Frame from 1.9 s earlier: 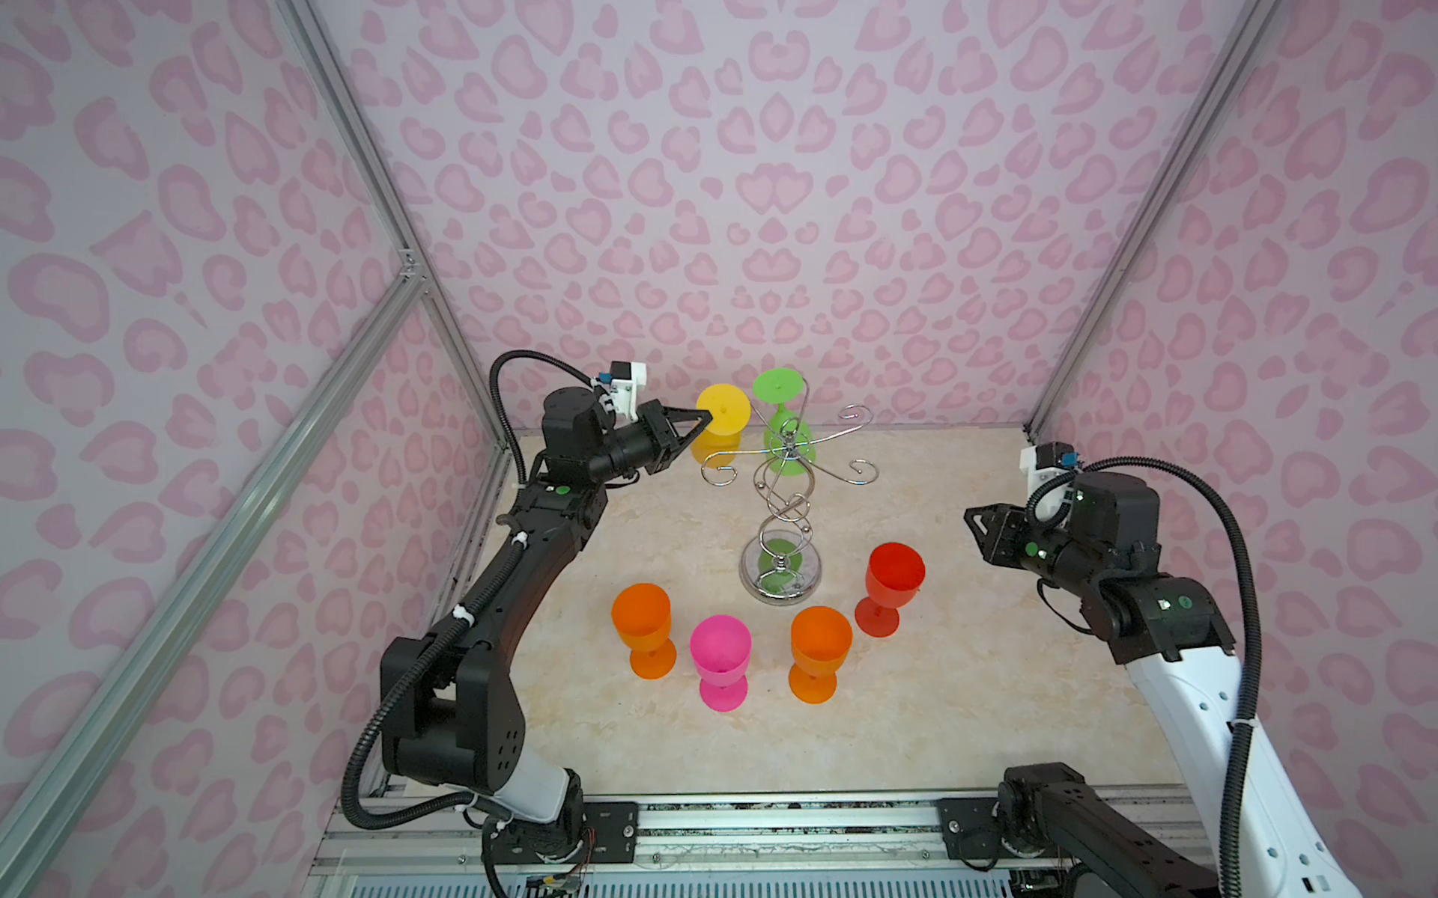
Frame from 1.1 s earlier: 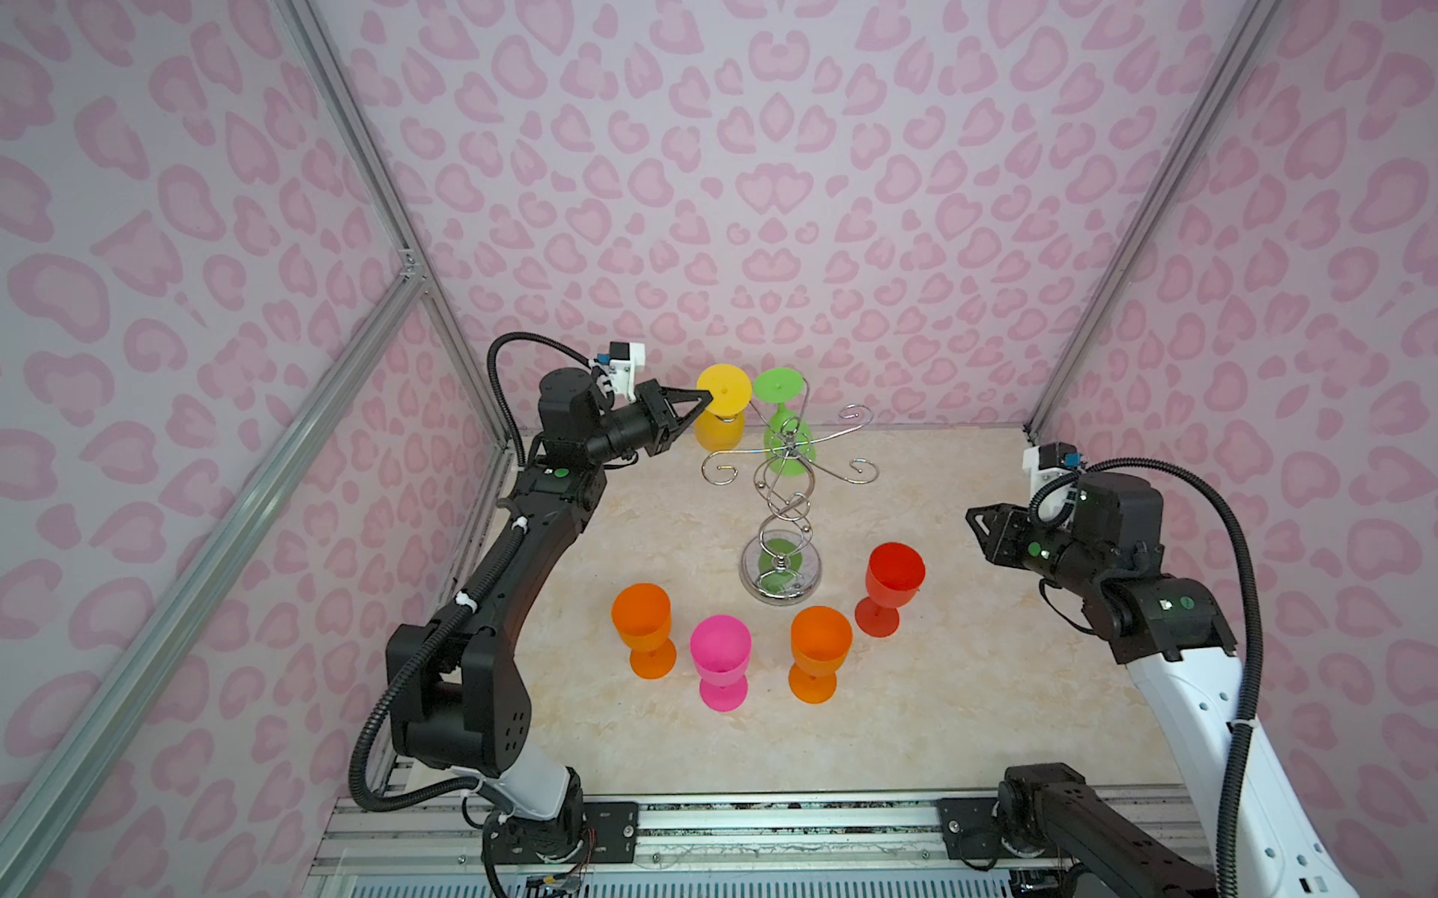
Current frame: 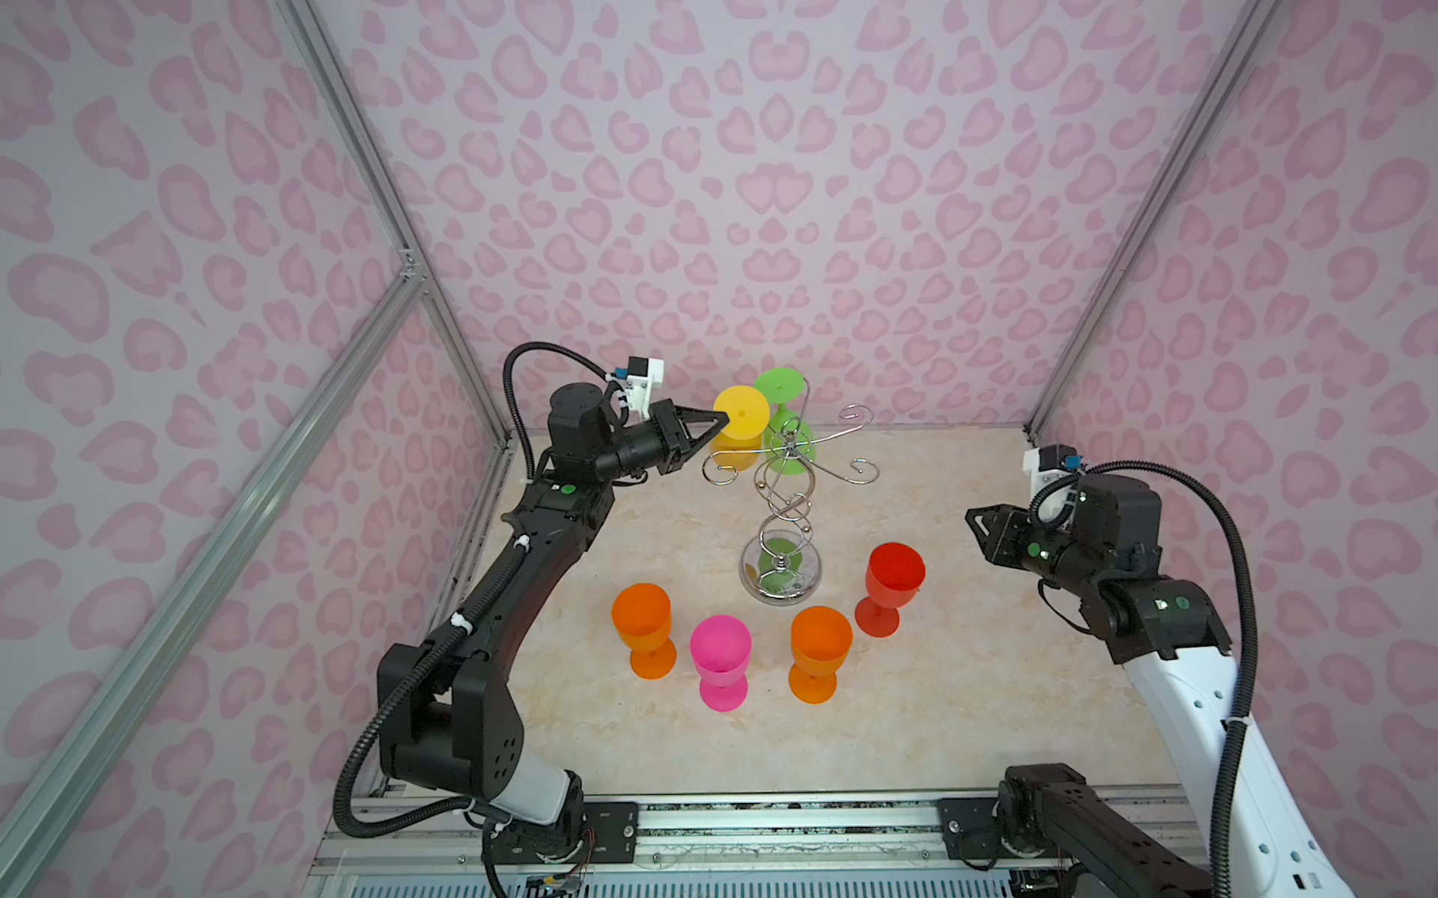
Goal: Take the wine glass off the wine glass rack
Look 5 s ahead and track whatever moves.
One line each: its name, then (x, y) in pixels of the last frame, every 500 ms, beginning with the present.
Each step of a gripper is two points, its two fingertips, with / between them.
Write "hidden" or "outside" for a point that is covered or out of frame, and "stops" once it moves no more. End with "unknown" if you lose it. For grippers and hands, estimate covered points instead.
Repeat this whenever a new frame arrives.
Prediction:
yellow wine glass: (737, 431) (705, 431) (710, 408) (714, 384) (739, 371) (795, 372) (836, 375) (850, 379) (853, 376) stops
robot's left gripper: (725, 418)/(726, 417) (693, 421)/(693, 420) (634, 413)/(634, 412) (642, 389)/(643, 389) (715, 375)/(715, 375) (754, 368)/(752, 367) (778, 376)/(776, 375) (793, 378)/(791, 378) (795, 374)/(793, 373) (790, 368)/(786, 366) (793, 365)/(784, 360)
robot's right gripper: (968, 514)/(981, 517) (967, 514)/(981, 517) (966, 509)/(980, 512) (953, 472)/(969, 477) (948, 425)/(960, 430) (931, 407)/(928, 410) (916, 400)/(909, 401) (910, 398)/(901, 397) stops

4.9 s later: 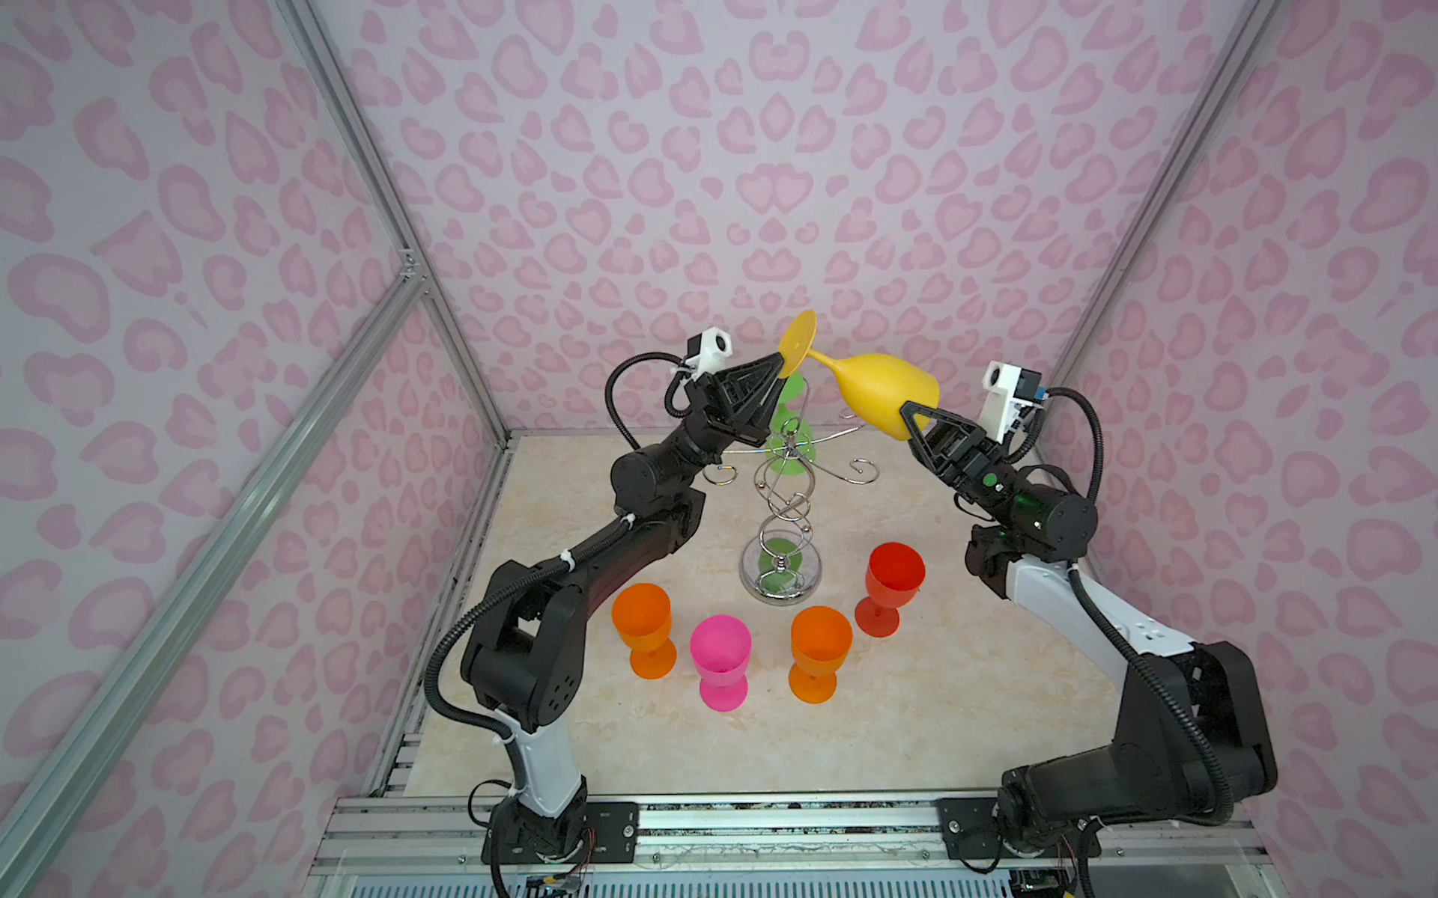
yellow wine glass: (860, 379) (867, 386) (906, 375) (960, 397) (982, 433) (948, 485) (935, 514) (927, 529) stops
robot's left gripper: (792, 365)/(785, 361) (799, 370)/(787, 363) (802, 375)/(786, 365) (800, 378)/(782, 367) (767, 374)/(756, 367) (741, 394)/(740, 387) (735, 400)/(735, 395) (734, 404)/(735, 399) stops
robot's right gripper: (903, 406)/(897, 402) (906, 403)/(904, 402) (937, 393)/(935, 392) (975, 382)/(975, 382) (969, 428)/(970, 428) (922, 488)/(922, 488) (911, 518)/(911, 518) (902, 525)/(908, 524) (900, 518)/(914, 516) (921, 487)/(936, 486) (938, 434)/(954, 435)

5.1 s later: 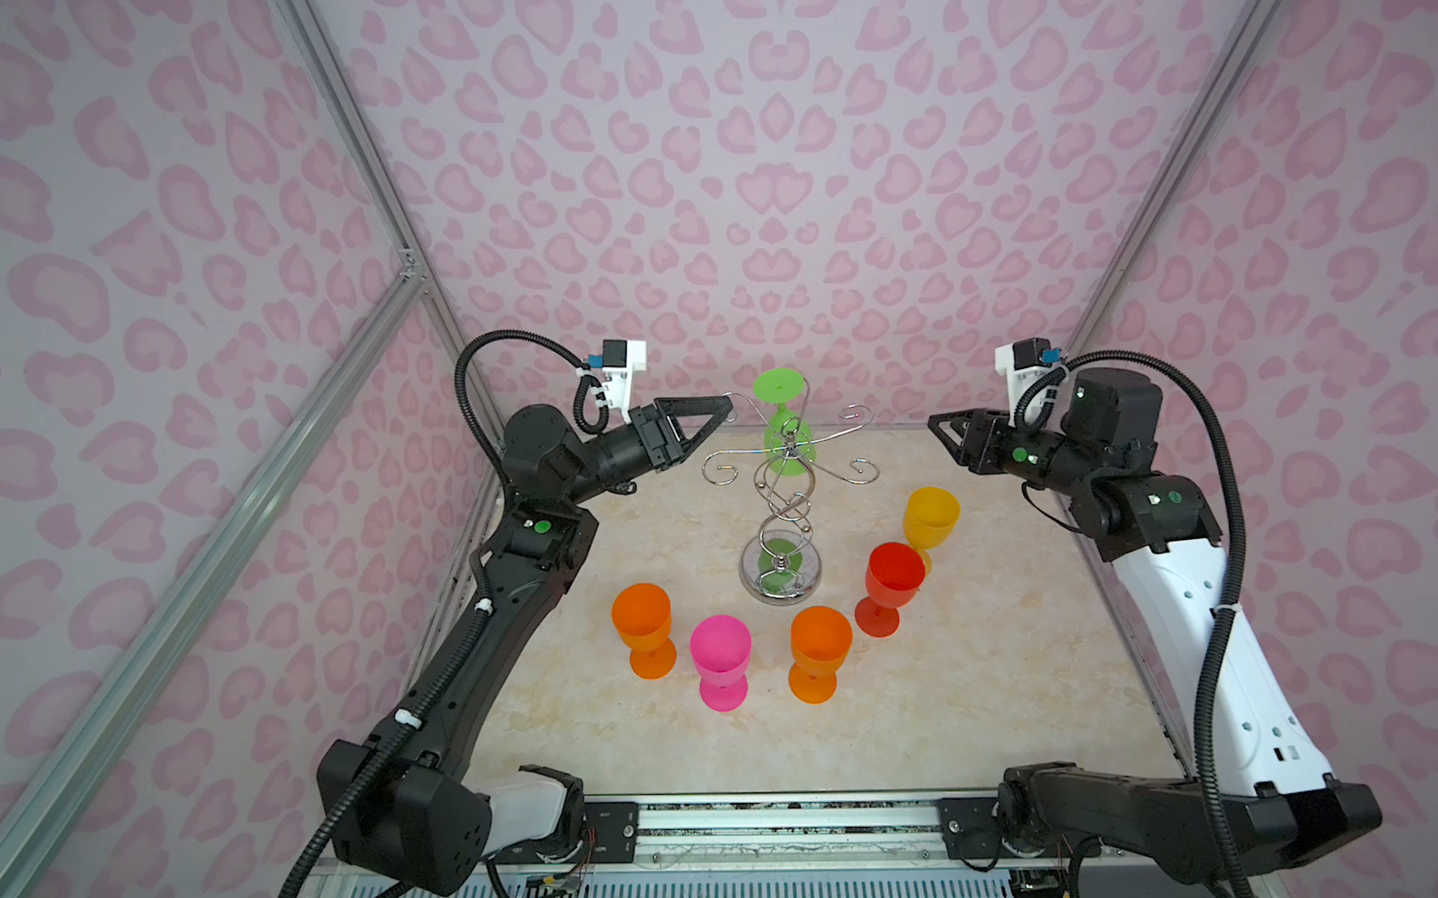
robot's right gripper: (928, 421)/(947, 422) (842, 358)/(857, 360) (804, 372)/(821, 377) (798, 376)/(815, 380) (786, 373)/(803, 377) (782, 377)/(800, 382) (777, 386)/(789, 389) (776, 387)/(788, 390) (782, 384)/(792, 389) (784, 380)/(796, 387) (786, 371)/(800, 378)

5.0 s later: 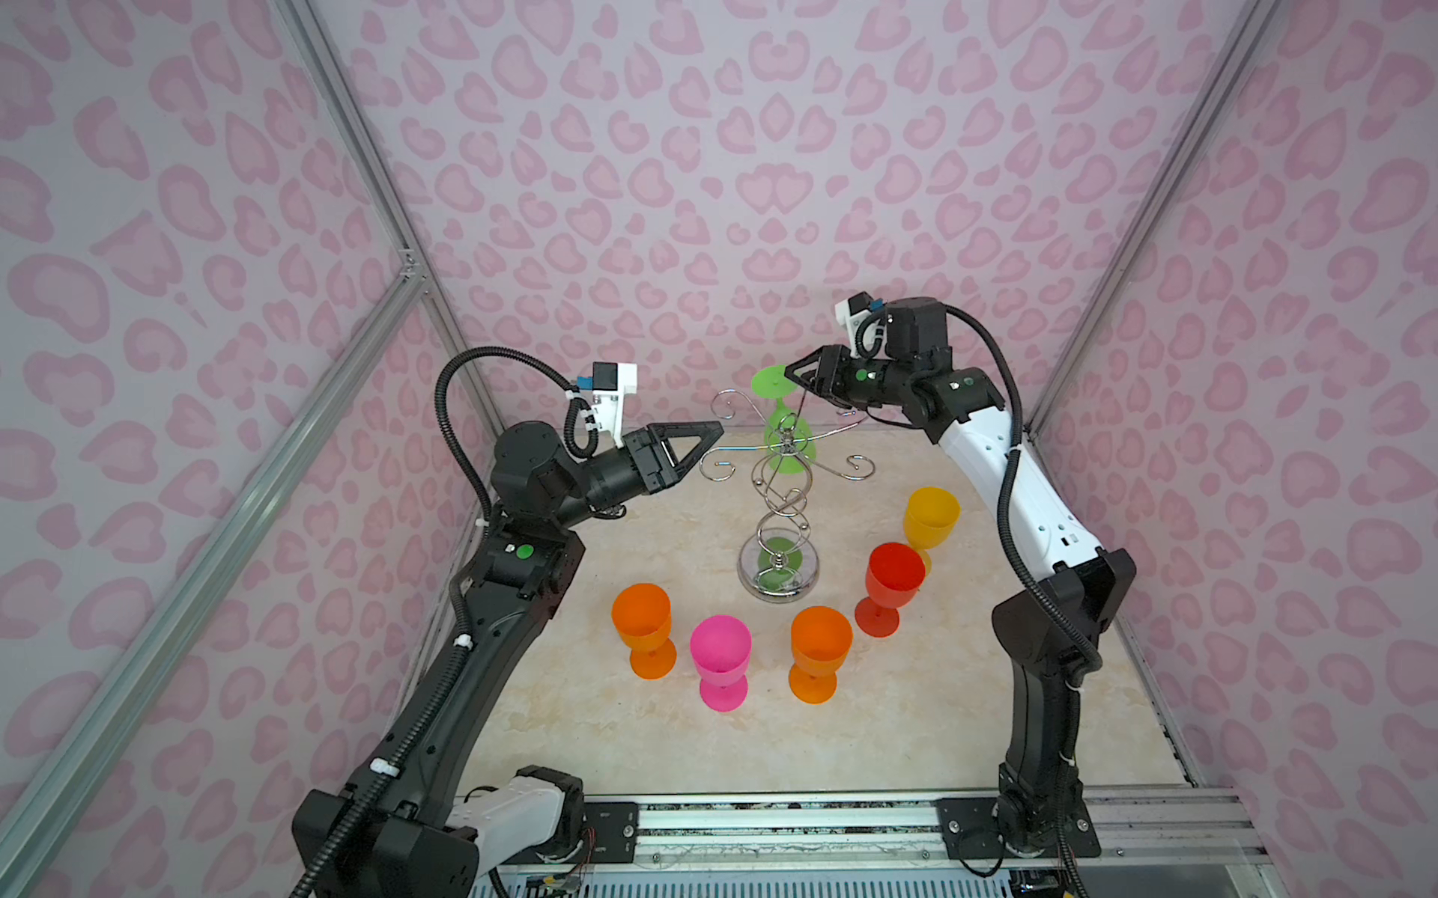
green wine glass: (784, 422) (784, 413) (790, 408) (795, 404) (795, 396) (797, 390) (803, 392) (800, 399) (792, 398) (783, 403) (762, 402)

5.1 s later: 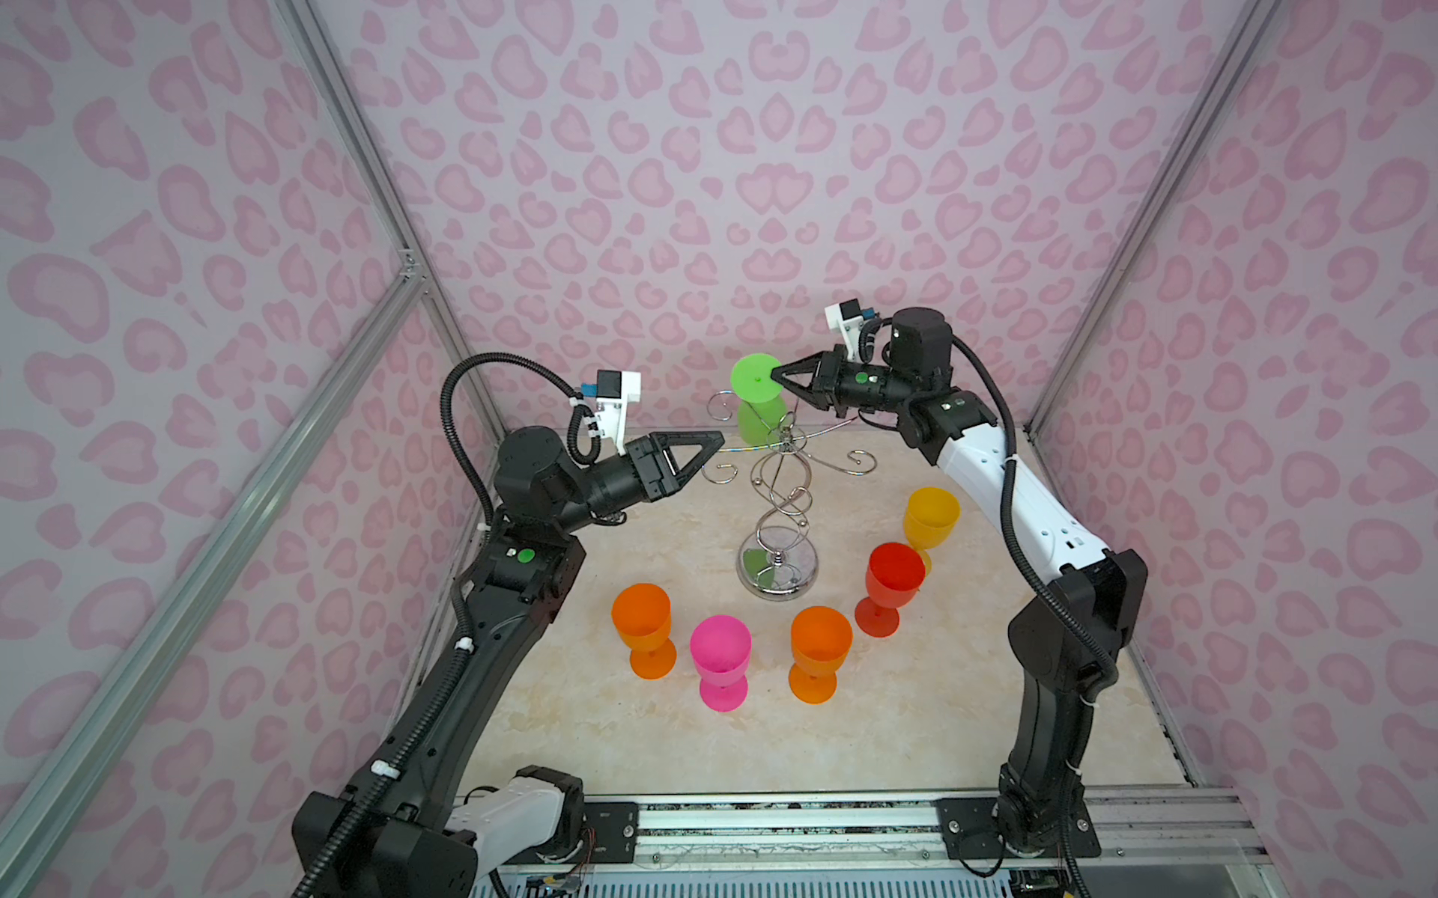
green wine glass: (759, 402) (753, 384) (748, 340) (750, 309) (755, 323) (760, 339) (762, 350) (764, 350) (768, 350) (768, 364) (767, 365)
robot's left gripper: (712, 441)/(721, 437) (711, 442)/(720, 438) (711, 442)/(720, 440) (701, 434)/(714, 431) (685, 409)/(707, 414) (700, 399)/(720, 409) (702, 384)/(721, 396) (710, 378)/(718, 385) (717, 384)/(719, 388) (730, 397)/(731, 403) (731, 401)/(731, 403)
robot's right gripper: (773, 373)/(773, 374) (764, 355)/(764, 356) (769, 318)/(769, 319) (798, 290)/(798, 290) (817, 311)/(816, 311) (831, 327)/(830, 328) (832, 337)/(832, 337) (836, 335)/(835, 335) (847, 329)/(846, 329) stops

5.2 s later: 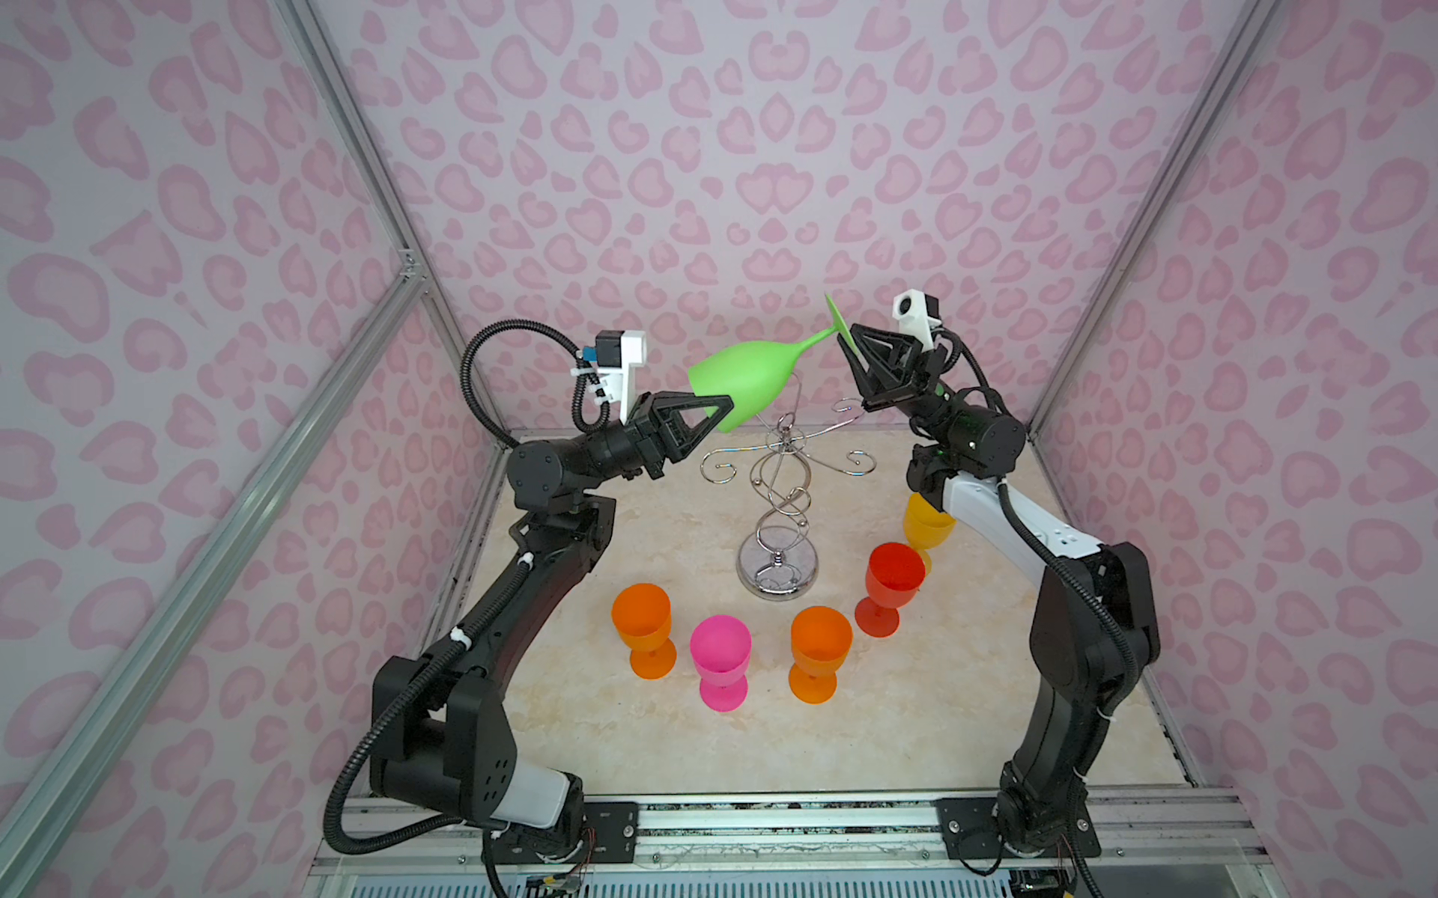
green wine glass: (766, 366) (753, 356) (712, 361) (646, 398) (612, 458) (623, 506) (636, 529) (642, 534) (644, 542) stops
robot's left gripper: (730, 401)/(730, 402) (719, 398)/(719, 399) (700, 375)/(701, 375) (646, 412)/(648, 411) (624, 462)/(627, 461) (643, 506)/(646, 506) (656, 527)/(659, 527) (663, 531)/(665, 531) (667, 535)/(669, 535) (664, 542)/(667, 542) (667, 533)/(676, 534)
robot's right gripper: (854, 328)/(845, 332) (909, 319)/(894, 326) (930, 332)/(931, 338) (950, 407)/(962, 411) (947, 417)/(960, 421) (938, 432)/(950, 437) (934, 436)/(947, 441) (936, 444)/(949, 449) stops

